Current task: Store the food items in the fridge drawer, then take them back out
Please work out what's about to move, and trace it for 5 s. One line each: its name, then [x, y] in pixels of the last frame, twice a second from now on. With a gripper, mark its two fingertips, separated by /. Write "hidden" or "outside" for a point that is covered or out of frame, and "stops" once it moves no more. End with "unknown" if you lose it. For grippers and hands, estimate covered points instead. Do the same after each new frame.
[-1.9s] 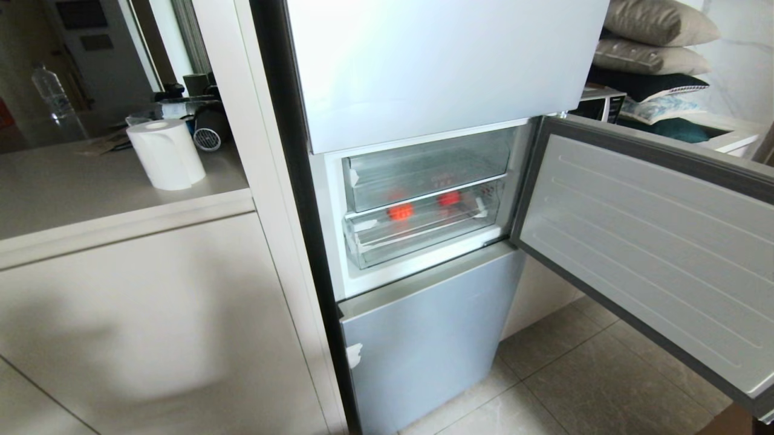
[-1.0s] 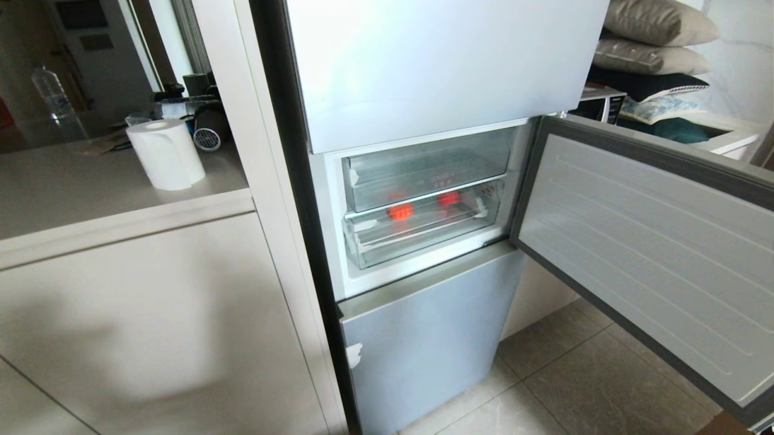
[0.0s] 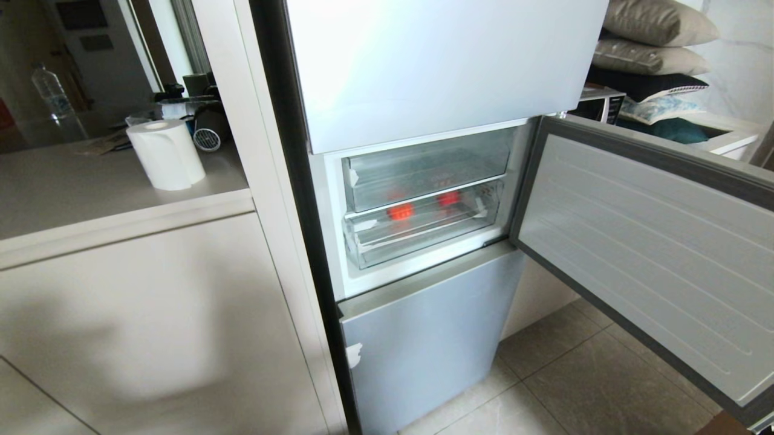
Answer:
silver middle fridge door: [662, 251] [660, 257] [657, 266] [655, 270] [653, 274] [647, 279] [627, 285] [590, 285] [533, 274] [477, 246] [448, 225]
robot's right gripper: outside outside outside outside outside [771, 176]/[771, 177] [725, 174]/[724, 175] [685, 241]/[685, 242] [558, 268]/[558, 269] [469, 240]/[469, 240] [429, 216]/[430, 216]

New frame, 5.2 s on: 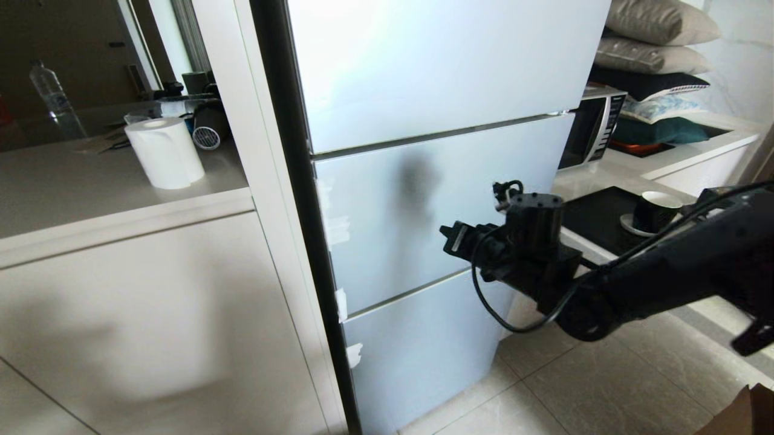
robot's left gripper: outside outside outside outside outside outside outside outside outside [11, 369]/[14, 370] [210, 243]/[211, 242]
robot's right gripper: [442, 225]/[443, 226] [542, 255]/[543, 255] [747, 353]/[749, 352] outside outside stops

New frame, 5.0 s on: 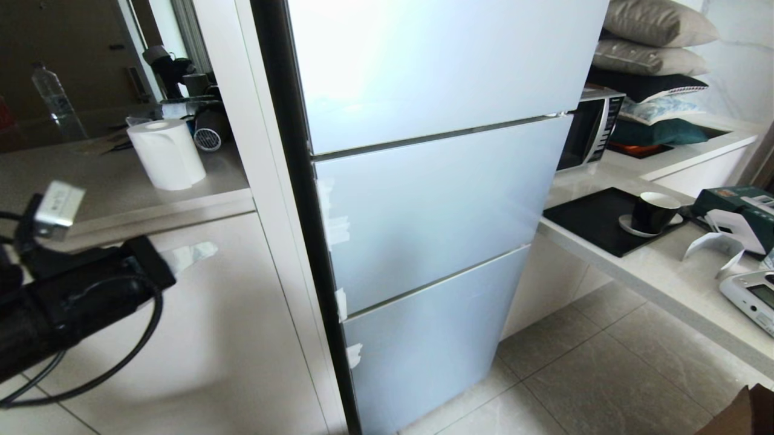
silver middle fridge door: [437, 216] [437, 216] [437, 216] [437, 216] [438, 217] [440, 218] [441, 220] [447, 226] [479, 248] [545, 247] [610, 246]
robot's left gripper: [210, 243]/[211, 242] [262, 195]/[263, 194] [299, 203]/[300, 202] [314, 196]/[315, 195] [319, 199]/[321, 199] [332, 202]/[334, 201] [340, 209]/[342, 208] [349, 221]/[351, 220] [389, 252]/[391, 251] [358, 313]/[360, 314] [157, 248]/[159, 248]

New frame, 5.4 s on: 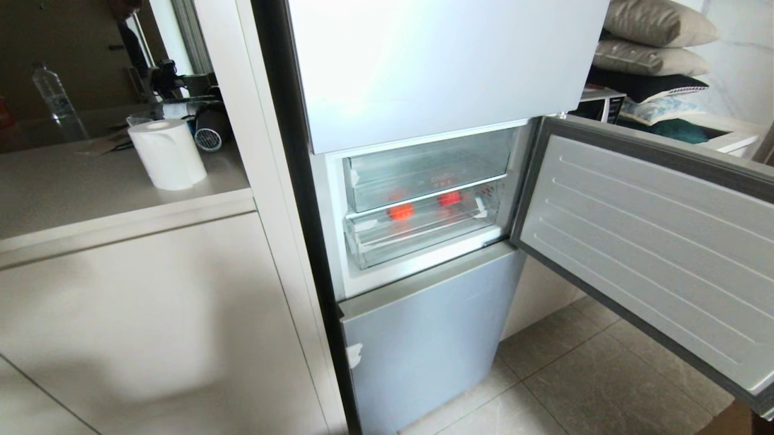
silver middle fridge door: [663, 245] [661, 254] [658, 262] [656, 269] [656, 271] [656, 270] [658, 263] [660, 253] [663, 247] stops

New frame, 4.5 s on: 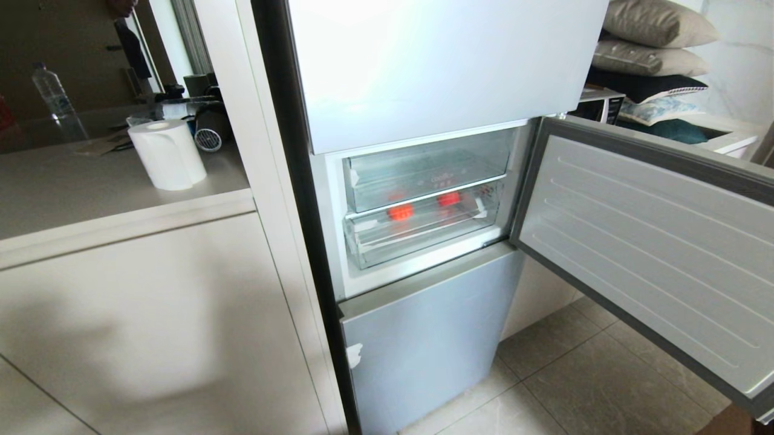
silver middle fridge door: [663, 247] [663, 247] [663, 247] [670, 248] [747, 274] [767, 317] [768, 323] [768, 323] hidden hidden hidden
robot's right gripper: outside outside outside outside outside outside outside [660, 327]/[662, 327] [577, 283]/[599, 282] [556, 269]/[597, 269] [548, 261]/[593, 263]

